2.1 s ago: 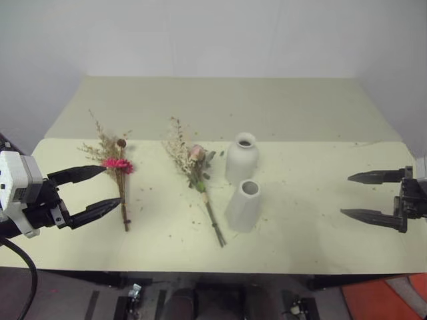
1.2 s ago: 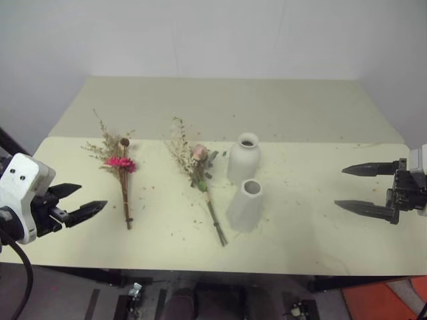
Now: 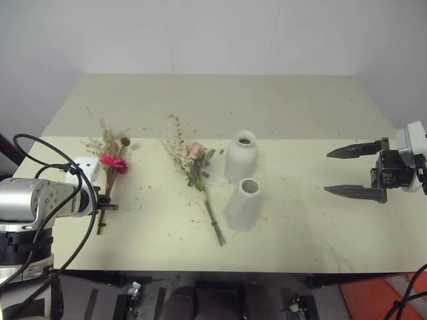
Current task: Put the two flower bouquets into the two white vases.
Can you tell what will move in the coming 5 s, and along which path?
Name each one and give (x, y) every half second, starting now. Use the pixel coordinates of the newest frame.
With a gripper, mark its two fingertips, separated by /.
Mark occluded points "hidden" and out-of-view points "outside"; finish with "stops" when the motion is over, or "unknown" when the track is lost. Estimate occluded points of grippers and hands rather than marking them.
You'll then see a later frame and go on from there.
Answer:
bouquet with magenta daisies: (111, 164) (90, 45) (226, 8) (272, 14) (275, 41) (273, 58) (273, 70) (275, 89) (266, 87) (262, 87) (258, 88)
left gripper: (107, 197)/(110, 199) (101, 107)/(105, 109) (223, 48)/(228, 51) (265, 66)/(270, 68) (263, 101)/(267, 103) (257, 114)/(262, 117) (252, 117)/(261, 124) (244, 114)/(262, 133) (231, 136)/(248, 154) (215, 169)/(225, 179) (207, 199)/(213, 205)
right gripper: (326, 156)/(324, 188) (327, 157)/(324, 188) (333, 160)/(327, 190) (336, 159)/(328, 190) (334, 155)/(324, 186) (331, 141)/(321, 169) (331, 137)/(321, 163) (330, 137)/(320, 163) (327, 138)/(319, 163) (323, 141)/(317, 166) (320, 145)/(316, 170)

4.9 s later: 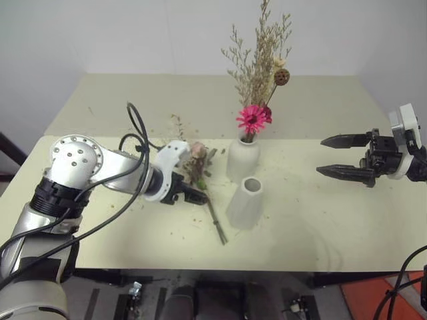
bouquet with pale pink roses: (195, 170) (193, 163) (191, 155) (185, 117) (190, 58) (225, 40) (269, 39) (291, 58) (281, 83) (255, 121) (254, 121)
left gripper: (202, 195)/(207, 199) (199, 192)/(204, 197) (189, 184)/(193, 187) (182, 157)/(187, 159) (194, 117)/(200, 120) (231, 103)/(236, 108) (274, 98)/(279, 104) (282, 125)/(286, 131) (272, 151)/(276, 157) (238, 167)/(250, 196) (173, 177)/(183, 207)
right gripper: (320, 143)/(316, 169) (316, 150)/(314, 177) (312, 158)/(312, 186) (311, 161)/(314, 192) (314, 162)/(319, 196) (316, 162)/(321, 197) (320, 161)/(324, 196) (322, 162)/(325, 196) (320, 163)/(324, 197) (320, 162)/(324, 197) (317, 165)/(320, 199)

